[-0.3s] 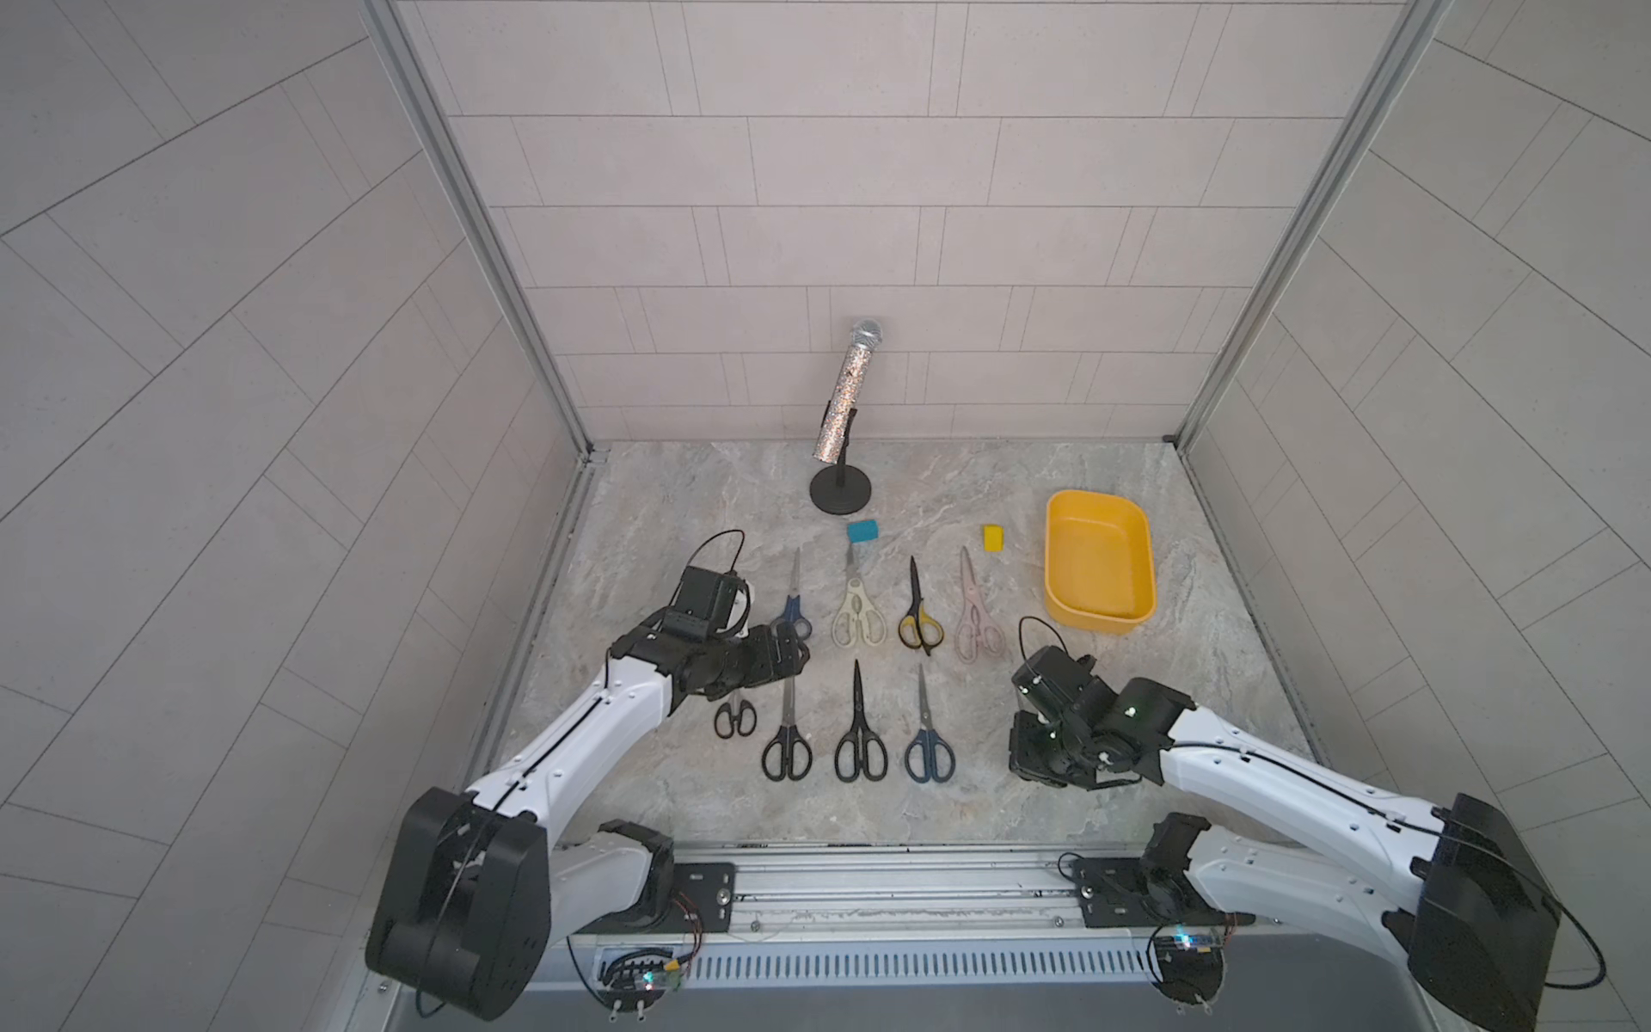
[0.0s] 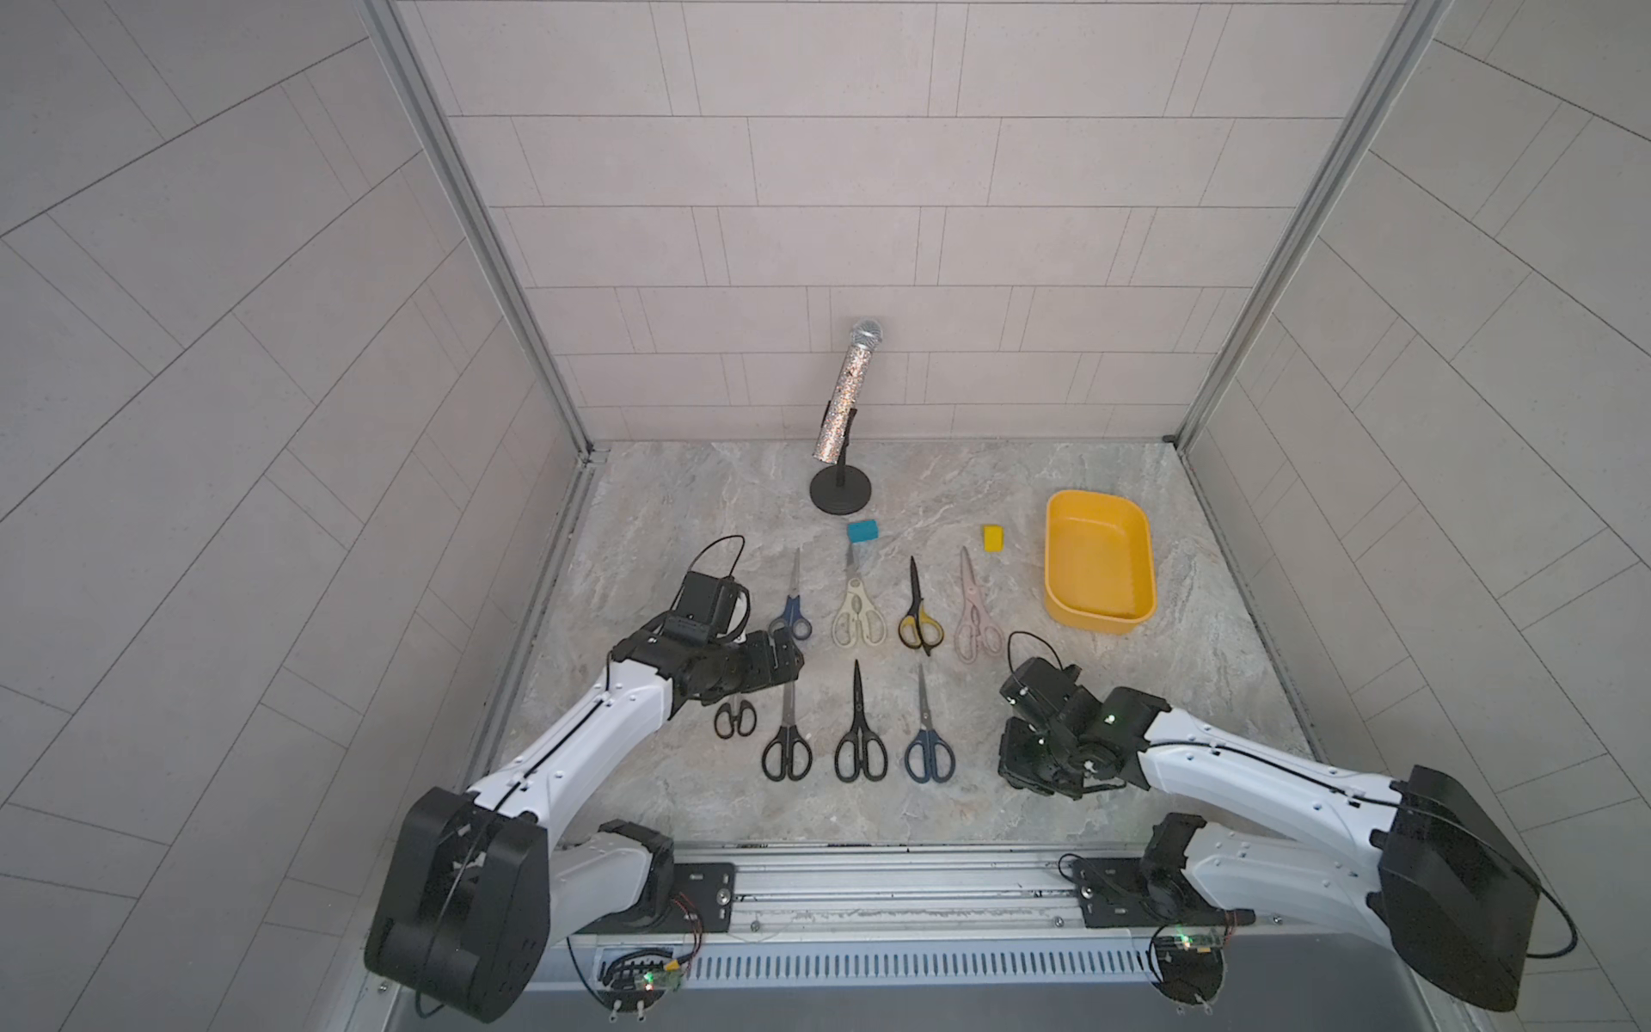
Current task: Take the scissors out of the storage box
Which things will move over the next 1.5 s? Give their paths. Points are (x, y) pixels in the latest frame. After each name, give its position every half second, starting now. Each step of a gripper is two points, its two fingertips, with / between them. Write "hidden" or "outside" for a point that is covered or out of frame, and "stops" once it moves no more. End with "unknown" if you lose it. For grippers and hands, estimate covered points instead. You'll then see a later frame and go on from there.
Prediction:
left gripper: (800, 668)/(797, 648) (792, 668)/(790, 648) (771, 647)/(768, 618) (740, 635)/(737, 605)
right gripper: (1003, 771)/(1009, 746) (981, 733)/(988, 703) (1045, 665)/(1053, 632) (1086, 630)/(1092, 598)

